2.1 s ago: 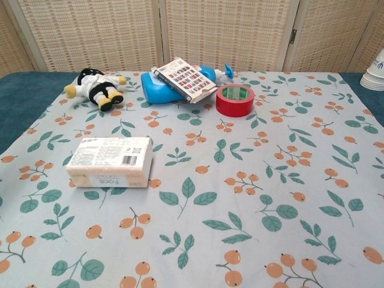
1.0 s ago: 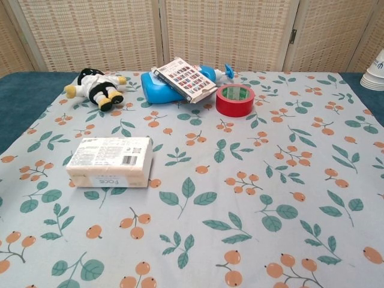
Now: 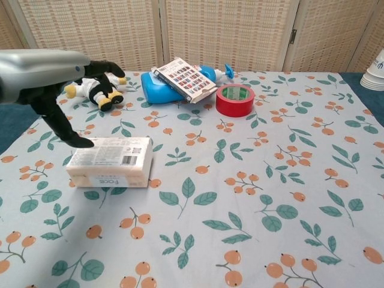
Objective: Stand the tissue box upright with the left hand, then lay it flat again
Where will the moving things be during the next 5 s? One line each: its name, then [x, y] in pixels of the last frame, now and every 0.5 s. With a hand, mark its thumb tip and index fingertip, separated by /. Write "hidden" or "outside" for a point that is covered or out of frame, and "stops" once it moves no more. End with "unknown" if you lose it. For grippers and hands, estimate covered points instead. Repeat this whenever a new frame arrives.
peach and white tissue pack: [110, 162] [110, 162] [110, 162] [110, 162] [110, 162] [110, 162] [115, 158] [154, 100] [138, 74] [122, 106] [137, 126]
five-fingered robot hand: [92, 145]/[124, 76] [118, 165]/[142, 101] [134, 170]/[157, 109] [141, 173]/[163, 116] [134, 175]/[155, 122] [130, 178]/[151, 131] [133, 172]/[150, 131] [169, 104]/[170, 58] [144, 66]/[128, 28] [125, 97]/[109, 65] [138, 119]/[124, 86]

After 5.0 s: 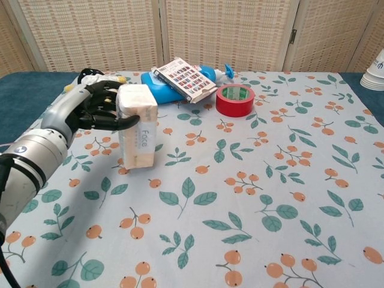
peach and white tissue pack: [137, 126] [137, 131] [135, 136] [131, 140] [128, 140] stops
five-fingered robot hand: [138, 119]/[124, 86] [135, 123]/[124, 92] [135, 130]/[120, 89] [124, 130]/[109, 80] [109, 123]/[96, 69] [100, 103]/[94, 40] [109, 100]/[118, 32] [123, 129]/[149, 68] [124, 136]/[144, 79] [126, 139]/[143, 86] [125, 141]/[141, 90]

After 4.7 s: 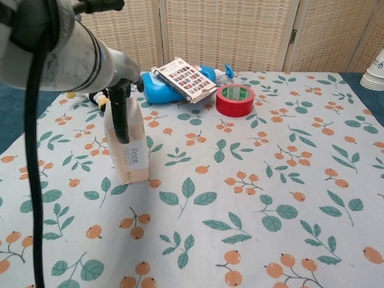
peach and white tissue pack: [127, 140] [127, 140] [127, 139] [136, 127] [162, 88] [168, 73] [146, 97] [132, 118] [124, 126] [119, 131] [113, 137]
five-fingered robot hand: [125, 142]/[142, 91] [125, 140]/[140, 90] [124, 140]/[137, 92] [134, 125]/[141, 83] [151, 89]/[144, 50] [148, 78]/[135, 42] [124, 107]/[117, 70] [112, 128]/[109, 90] [104, 136]/[100, 100] [99, 142]/[90, 99] [96, 141]/[84, 93]

